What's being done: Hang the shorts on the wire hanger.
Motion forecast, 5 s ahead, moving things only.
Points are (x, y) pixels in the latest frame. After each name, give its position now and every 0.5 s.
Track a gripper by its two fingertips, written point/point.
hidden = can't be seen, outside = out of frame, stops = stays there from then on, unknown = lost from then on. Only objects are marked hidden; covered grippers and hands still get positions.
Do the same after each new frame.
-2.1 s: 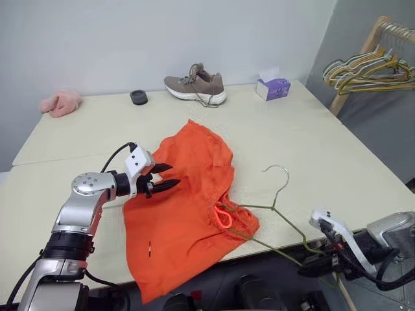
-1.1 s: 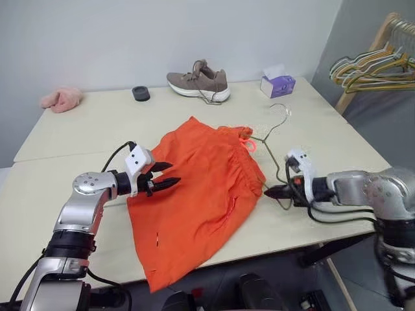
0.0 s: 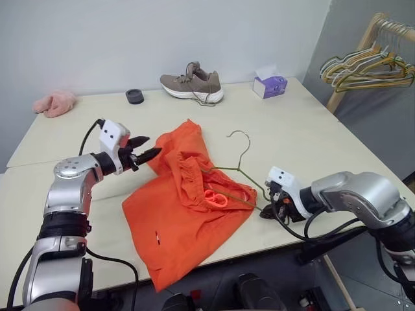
orange shorts: (182, 205) (180, 202) (179, 198) (178, 194) (177, 195) (176, 196) (175, 197) (174, 197) (174, 197) (172, 198) (171, 198)
green wire hanger: (235, 182) (225, 171) (221, 162) (214, 152) (209, 153) (204, 154) (201, 157) (200, 158) (202, 155) (201, 139) (200, 135)
left gripper: (150, 138)/(162, 148) (141, 132)/(155, 141) (139, 130)/(154, 139) (139, 126)/(154, 135) (157, 133)/(162, 154) (170, 139)/(168, 169) (166, 146)/(164, 170) (168, 164)/(168, 166) (169, 164)/(169, 166) (169, 154)/(169, 157) (168, 153)/(168, 155)
right gripper: (259, 215)/(262, 211) (247, 206)/(249, 202) (240, 198)/(243, 194) (230, 189)/(232, 186) (236, 179)/(238, 176) (240, 171)/(241, 167) (238, 172)/(240, 168) (238, 174)/(239, 168) (244, 178)/(249, 164) (241, 191)/(252, 169) (227, 195)/(238, 177)

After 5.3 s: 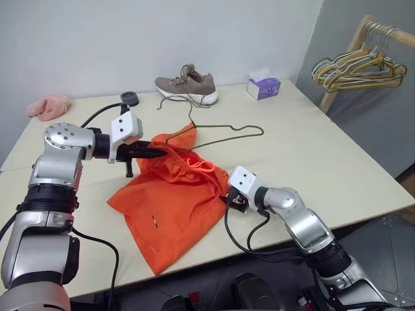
orange shorts: (170, 198) (170, 196) (177, 196) (188, 201) (190, 203) (191, 205) (188, 207) (186, 209) (186, 209) (191, 209) (200, 210)
green wire hanger: (199, 132) (197, 135) (190, 144) (187, 154) (186, 156) (186, 157) (190, 150) (195, 143) (196, 143) (192, 146) (185, 155)
left gripper: (167, 152)/(167, 154) (165, 153)/(165, 156) (157, 163)/(157, 165) (150, 171)/(149, 173) (150, 171)/(150, 173) (151, 171)/(150, 173) (157, 168)/(156, 171) (162, 166)/(162, 169) (163, 166)/(163, 168) (156, 171)/(155, 173) (148, 176)/(147, 179)
right gripper: (219, 197)/(230, 182) (220, 188)/(223, 184) (238, 175)/(240, 172) (248, 174)/(250, 171) (249, 179)/(250, 177) (249, 185)/(251, 182) (244, 198)/(254, 184) (227, 204)/(243, 183) (221, 192)/(228, 184) (242, 183)/(244, 180) (255, 174)/(257, 171)

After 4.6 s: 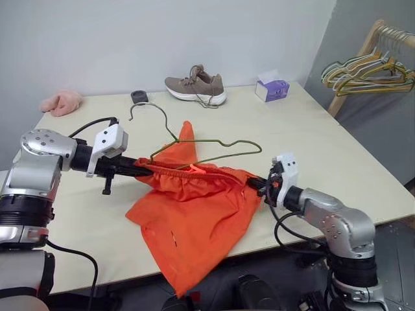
orange shorts: (193, 209) (202, 211) (201, 211) (200, 210) (199, 211) (198, 213) (200, 214) (202, 215) (206, 216) stops
green wire hanger: (191, 147) (184, 157) (177, 157) (170, 155) (164, 155) (163, 159) (167, 163) (171, 168) (179, 173) (184, 175) (188, 173)
left gripper: (154, 172)/(153, 174) (147, 178)/(146, 180) (142, 170)/(141, 172) (137, 163)/(136, 165) (133, 160)/(132, 162) (133, 164)/(132, 167) (138, 169)/(137, 171) (143, 173)/(143, 175) (151, 177)/(150, 180) (155, 180)/(154, 183) (157, 174)/(158, 181)
right gripper: (246, 181)/(248, 179) (257, 172)/(259, 169) (255, 172)/(256, 169) (252, 172)/(253, 169) (249, 179)/(250, 177) (246, 187)/(248, 184) (240, 183)/(242, 179) (233, 179)/(237, 173) (246, 200)/(253, 179) (238, 206)/(246, 181) (231, 200)/(238, 181)

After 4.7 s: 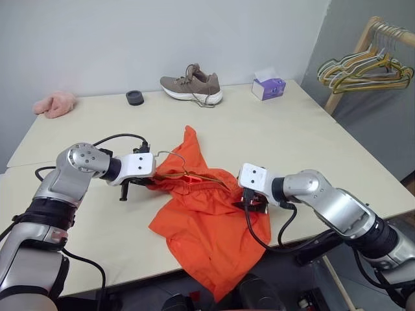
orange shorts: (209, 216) (209, 217) (210, 217) (232, 206) (284, 200) (337, 197) (382, 192) (406, 183) (405, 183) (403, 191) (405, 189)
green wire hanger: (185, 176) (190, 172) (194, 168) (239, 150) (317, 143) hidden hidden hidden hidden hidden hidden
left gripper: (156, 181)/(156, 183) (158, 170)/(160, 180) (159, 159)/(164, 176) (137, 136)/(148, 151) (179, 125)/(188, 146) (227, 123)/(234, 153) (254, 119)/(262, 152) (270, 119)/(279, 155) (272, 119)/(281, 156) (271, 120)/(280, 155) (185, 120)/(211, 132)
right gripper: (231, 204)/(240, 179) (231, 197)/(236, 183) (230, 189)/(233, 186) (262, 179)/(265, 177) (326, 182)/(328, 179) outside outside outside outside outside (292, 137)/(323, 123)

